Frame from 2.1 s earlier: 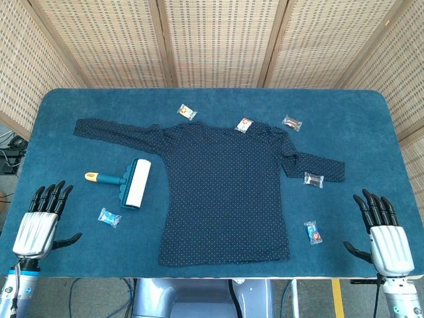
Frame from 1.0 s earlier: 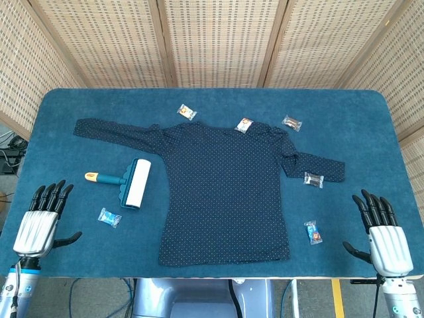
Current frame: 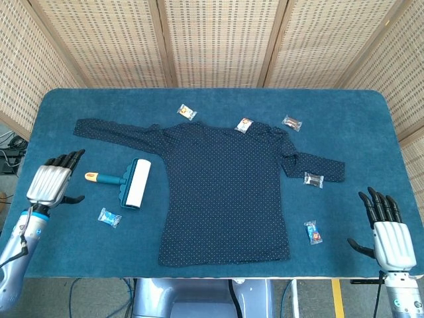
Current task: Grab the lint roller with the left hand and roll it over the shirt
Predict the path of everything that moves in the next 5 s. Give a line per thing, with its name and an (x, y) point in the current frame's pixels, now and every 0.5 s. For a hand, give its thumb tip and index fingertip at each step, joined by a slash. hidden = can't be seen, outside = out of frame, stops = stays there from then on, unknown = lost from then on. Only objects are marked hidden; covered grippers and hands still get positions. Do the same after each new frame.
teal lint roller: (127, 182) (127, 182) (127, 182) (127, 182) (127, 182) (127, 182) (130, 180) (134, 176) (148, 169) (164, 170) (178, 174)
left robot hand: (84, 197)/(85, 150) (95, 184)/(97, 160) (102, 182)/(103, 166) (104, 183)/(105, 169) (103, 184)/(106, 172) (106, 185)/(110, 175) (108, 183)/(111, 174) (110, 179)/(114, 169) (122, 171)/(124, 162) (131, 166)/(127, 158) (148, 169)/(142, 161)
right robot hand: (348, 239)/(359, 192) (349, 237)/(360, 190) (353, 234)/(366, 188) (356, 233)/(370, 187) stops

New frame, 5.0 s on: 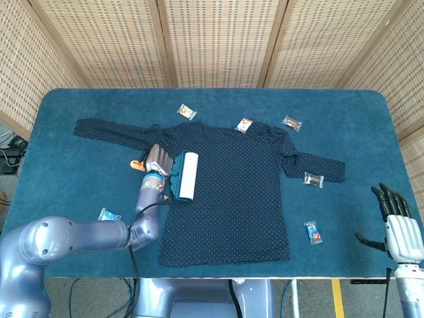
teal lint roller: (176, 174) (204, 179) (210, 185) (187, 183) (164, 182) (191, 186) (214, 192) (192, 188) (171, 180) (155, 175) (144, 175)
left robot hand: (146, 169)/(140, 160) (176, 175)/(171, 166) (184, 181)/(179, 172) (160, 179)/(154, 170) (135, 178)/(129, 170) (162, 182)/(157, 173) (187, 187)/(182, 178) (163, 183)/(157, 175) (144, 181)/(143, 172) (131, 181)/(134, 171) (118, 181)/(125, 165)
right robot hand: (355, 233)/(371, 187) (354, 234)/(370, 187) (354, 234)/(371, 187) (352, 236)/(368, 188) (350, 236)/(365, 189) (351, 235)/(367, 188) (352, 235)/(368, 187) (352, 236)/(367, 188) (351, 236)/(365, 189) (348, 237)/(362, 190) (345, 239)/(357, 191)

